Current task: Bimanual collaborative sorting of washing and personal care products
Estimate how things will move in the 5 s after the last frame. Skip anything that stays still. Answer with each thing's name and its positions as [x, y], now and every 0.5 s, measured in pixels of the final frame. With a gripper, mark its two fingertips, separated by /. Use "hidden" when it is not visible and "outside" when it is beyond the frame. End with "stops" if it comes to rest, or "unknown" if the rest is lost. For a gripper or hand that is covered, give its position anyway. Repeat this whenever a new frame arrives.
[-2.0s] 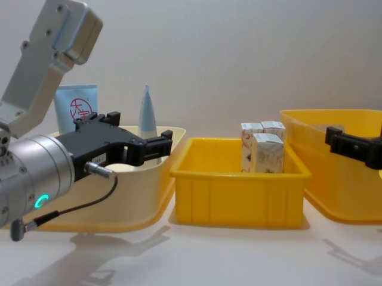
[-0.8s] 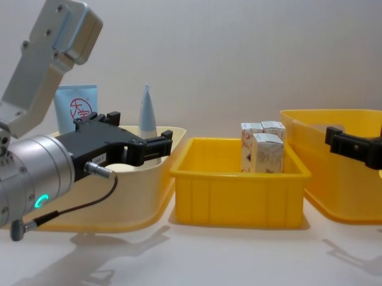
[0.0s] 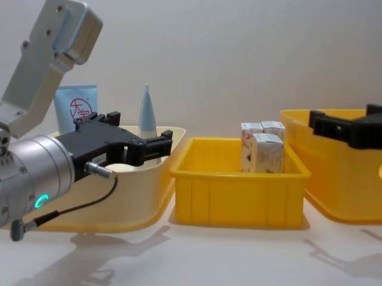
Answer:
small patterned soap box: [266, 167] [266, 167] [266, 167] [266, 167] [266, 167] [266, 167] [266, 167] [266, 167] [266, 167] [266, 167] [285, 142]
right gripper: [312, 120]/[369, 113] [278, 110]/[332, 107] [246, 124]/[295, 120] [230, 129]/[280, 126] [228, 132]/[280, 129] [230, 135]/[282, 132] [225, 139]/[277, 137] [227, 147]/[277, 144] [232, 148]/[272, 145] [239, 147]/[267, 145] [265, 119]/[287, 117]

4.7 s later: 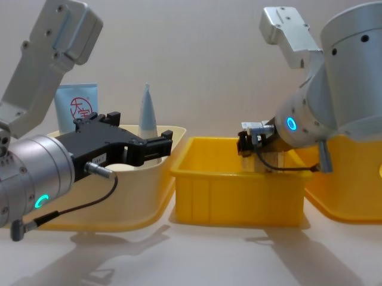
small patterned soap box: [266, 167] [298, 124] [330, 81] [356, 46] hidden hidden [379, 77] [364, 155] [363, 159] stops
left gripper: [169, 143]/[116, 120] [169, 143]/[116, 120] [169, 143]/[116, 120] [169, 143]/[116, 120] [169, 143]/[116, 120] [169, 143]/[116, 120] [169, 143]/[116, 120] [169, 143]/[116, 120] [165, 137]/[114, 116] [162, 126]/[113, 112] [163, 123]/[117, 112]
right gripper: [242, 147]/[264, 145] [280, 100]/[302, 98] [318, 53]/[340, 51] [348, 15]/[370, 14] outside outside [371, 24]/[381, 24] [348, 16]/[381, 17] [342, 14]/[381, 15] stops

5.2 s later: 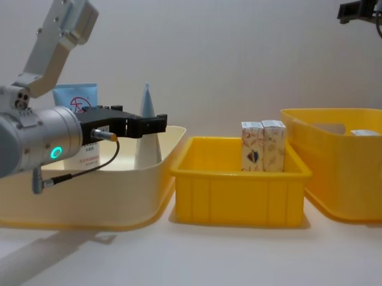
blue and white cleanser tube: [148, 142] [148, 142] [150, 141] [149, 140] [149, 140] [150, 139] [151, 137] [153, 136] [156, 128] [160, 113] [165, 83]
left gripper: [164, 123]/[119, 113] [168, 127]/[125, 118] [171, 130]/[130, 121] [165, 130]/[136, 123] [160, 129]/[142, 124] [160, 128]/[146, 124] [162, 127]/[147, 123] [164, 125]/[149, 121] [167, 118]/[153, 114] [171, 103]/[157, 99] [176, 73]/[161, 71]

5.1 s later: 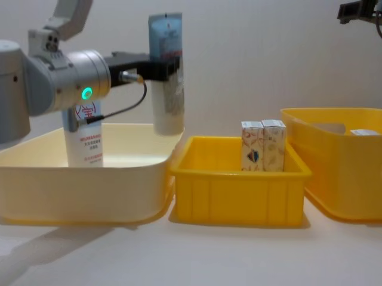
blue and white cleanser tube: [167, 74] [183, 26] [192, 8] [194, 9] [193, 14] [193, 17] [192, 19] [193, 22] [194, 24] [194, 25] [192, 26]
left gripper: [177, 64]/[162, 62] [189, 8]/[174, 8] [193, 0]/[178, 0] [195, 0]/[180, 0] [195, 0]/[180, 0] [194, 0]/[179, 0] [194, 0]/[179, 0] [195, 0]/[180, 0] [197, 2]/[182, 2] stops
right gripper: [340, 14]/[381, 15] [329, 8]/[380, 10] [301, 0]/[349, 2] [277, 0]/[323, 2] [251, 12]/[283, 13] [215, 36]/[244, 30] [204, 51]/[232, 42] [192, 60]/[218, 48] [183, 63]/[210, 50] [178, 59]/[207, 47] [176, 59]/[206, 47]

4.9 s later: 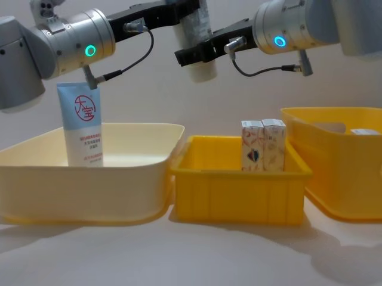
blue and white cleanser tube: [193, 26] [190, 27] [188, 27] [187, 27] [186, 27] [186, 27] [186, 27] [186, 27] [201, 26] [238, 22] [274, 19]
left gripper: [197, 4]/[182, 4] [195, 4]/[180, 4] [193, 4]/[178, 4] [191, 5]/[177, 5] [190, 5]/[176, 5] [190, 5]/[176, 5] [190, 5]/[176, 5] [194, 4]/[172, 5] [198, 4]/[169, 6] [200, 4]/[167, 6] [202, 4]/[165, 7]
right gripper: [177, 58]/[207, 47] [172, 60]/[203, 48] [167, 57]/[199, 47] [164, 54]/[195, 44] [167, 52]/[191, 45] [169, 51]/[188, 45] [169, 51]/[188, 45] [170, 51]/[188, 45] [185, 50]/[204, 44] [223, 47]/[241, 42] [261, 44]/[279, 39]

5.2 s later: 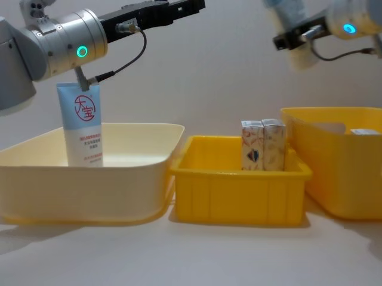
blue and white cleanser tube: [289, 17] [335, 21] [381, 25] hidden hidden hidden [381, 49] [376, 59] [366, 75] [356, 91] [355, 104]
right gripper: [276, 43]/[294, 38] [324, 43]/[338, 39] [372, 44]/[381, 41] [376, 40]/[381, 37] [380, 36]/[381, 34] [377, 21]/[381, 20] [365, 14]/[381, 14] [353, 26]/[375, 26] [342, 46]/[366, 46] [331, 66]/[356, 65] [331, 82]/[356, 80]

